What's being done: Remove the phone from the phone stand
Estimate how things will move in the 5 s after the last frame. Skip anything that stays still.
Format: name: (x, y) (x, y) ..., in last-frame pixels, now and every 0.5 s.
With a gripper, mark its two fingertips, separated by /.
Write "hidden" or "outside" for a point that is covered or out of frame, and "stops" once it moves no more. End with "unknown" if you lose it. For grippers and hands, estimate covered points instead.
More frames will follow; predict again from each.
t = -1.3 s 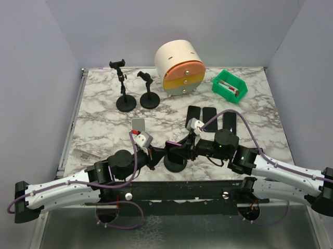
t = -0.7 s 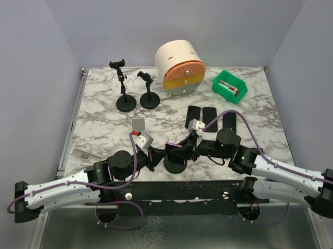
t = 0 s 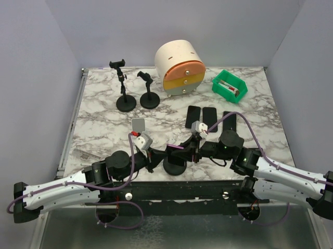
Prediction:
black phone with purple edge: (176, 155) (177, 156) (177, 157) (178, 159) (178, 160) (178, 160) (179, 160) (180, 168) (177, 146) (194, 107) (200, 113)
black round-base phone stand: (175, 162) (176, 163) (177, 165) (177, 166) stops
robot's left gripper: (166, 152)/(166, 152) (166, 153)/(166, 153) (167, 155)/(168, 155) (168, 156)/(168, 156) (167, 156)/(168, 158) (165, 155)/(168, 158) (164, 152)/(168, 157) (156, 139)/(165, 153) (137, 127)/(149, 137) (134, 127)/(147, 135) (137, 129)/(150, 138)
robot's right gripper: (171, 154)/(172, 151) (171, 156)/(172, 153) (173, 158)/(174, 156) (174, 159)/(174, 156) (174, 161)/(174, 158) (174, 161)/(174, 158) (176, 160)/(176, 157) (179, 172)/(178, 169) (177, 150)/(178, 146) (194, 87)/(196, 86) (205, 130)/(207, 131)

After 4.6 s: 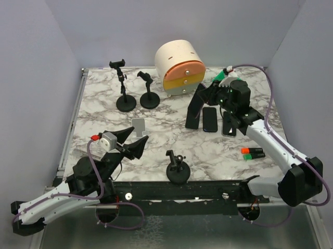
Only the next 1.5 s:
black phone with purple edge: (198, 100) (201, 116) (204, 133) (207, 148)
robot's left gripper: (135, 127)/(148, 136) (138, 129)/(150, 138) (141, 129)/(157, 139) (139, 129)/(157, 134)
robot's right gripper: (198, 93)/(200, 93) (206, 136)/(207, 137) (212, 140)/(213, 141) (212, 138)/(218, 145)

